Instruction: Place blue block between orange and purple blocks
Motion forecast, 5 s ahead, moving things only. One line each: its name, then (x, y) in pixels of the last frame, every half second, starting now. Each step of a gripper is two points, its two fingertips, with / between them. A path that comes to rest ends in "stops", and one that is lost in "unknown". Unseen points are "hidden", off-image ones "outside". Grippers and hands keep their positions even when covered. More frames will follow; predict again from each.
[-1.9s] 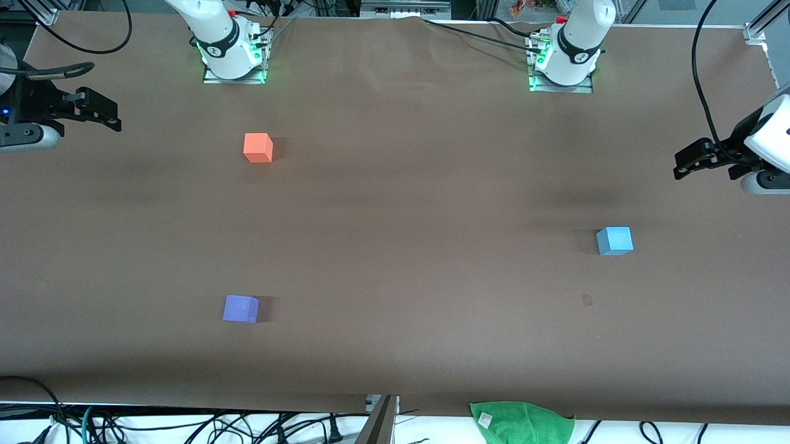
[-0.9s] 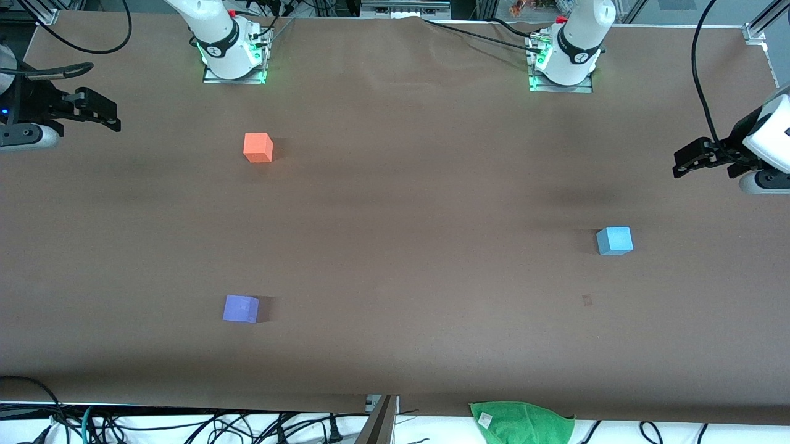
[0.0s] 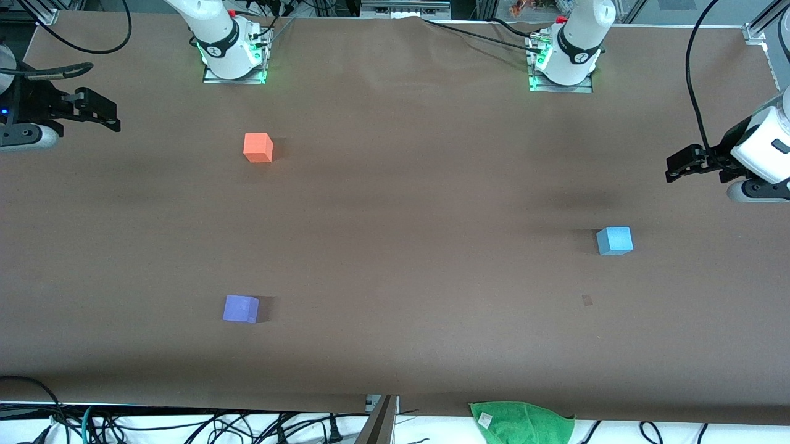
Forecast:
light blue block: (615, 241) (615, 241) (615, 241) (615, 241) (615, 241) (606, 243) (597, 245) hidden hidden hidden hidden
robot's left gripper: (670, 177)/(719, 177) (670, 186)/(719, 185) (667, 198)/(713, 196) (628, 250)/(667, 250) (608, 252)/(642, 254) (602, 238)/(630, 239) (603, 242)/(622, 244) (526, 225)/(549, 228) (424, 199)/(445, 200) (402, 208)/(424, 207) (405, 204)/(439, 203)

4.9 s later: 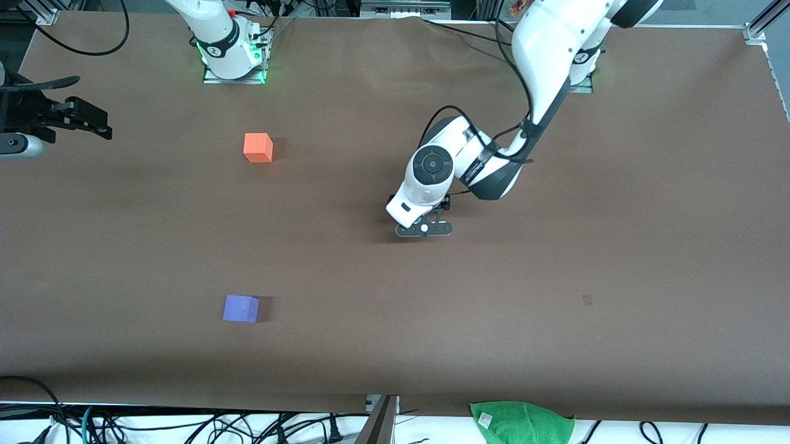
robot's left gripper: (400, 208)/(433, 208) (466, 187)/(508, 180) (623, 176)/(671, 172) (671, 186)/(721, 186) (657, 145)/(707, 147) (658, 147)/(707, 148) stops
robot's right gripper: (56, 137)/(108, 134) (56, 138)/(108, 135) (58, 139)/(109, 136) (108, 159)/(155, 151) (165, 180)/(208, 168) (262, 188)/(303, 183) (344, 184)/(381, 184) (379, 183)/(414, 183) (392, 193)/(425, 193) (396, 201)/(428, 199) (398, 207)/(429, 205)

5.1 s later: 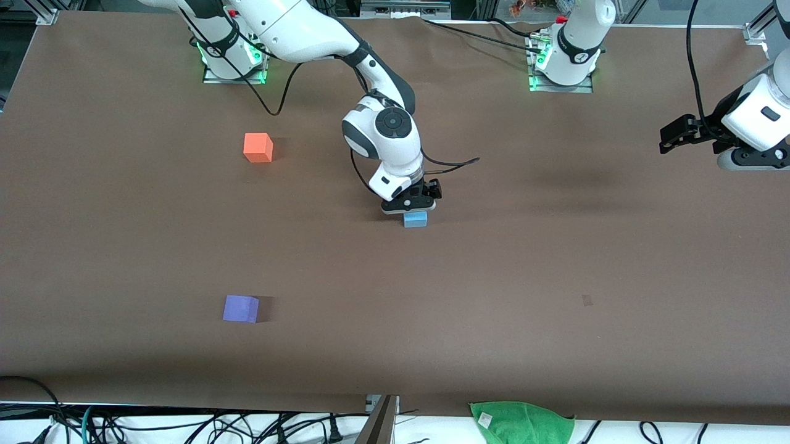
light blue block: (415, 212) (415, 213) (405, 222) (340, 220) (275, 219) (237, 220) (232, 222) (238, 219) (246, 215) stops
robot's right gripper: (398, 207)/(429, 205) (403, 209)/(424, 208) (394, 217)/(414, 216) (329, 222)/(351, 221) (250, 217)/(271, 216) (221, 213)/(241, 213) (220, 217)/(239, 216) (230, 213)/(248, 214) (235, 210)/(253, 210) (231, 211)/(258, 211) (219, 209)/(252, 206)

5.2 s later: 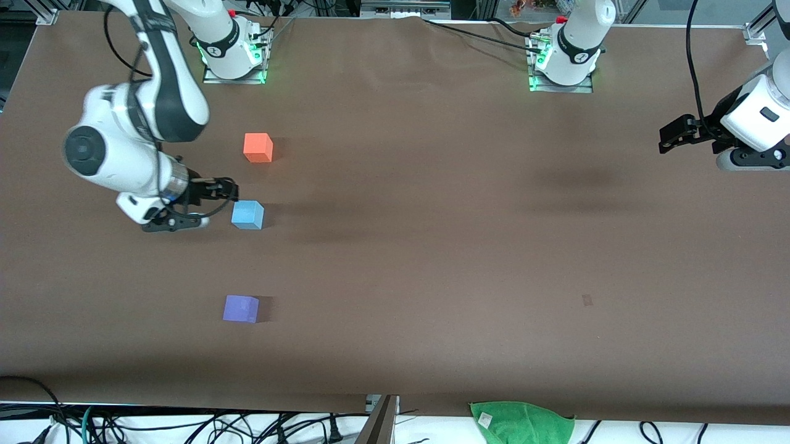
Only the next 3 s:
robot's right gripper: (199, 202)/(234, 198) (141, 186)/(184, 180) (101, 166)/(148, 158) (95, 148)/(143, 138) (54, 136)/(108, 127) stops

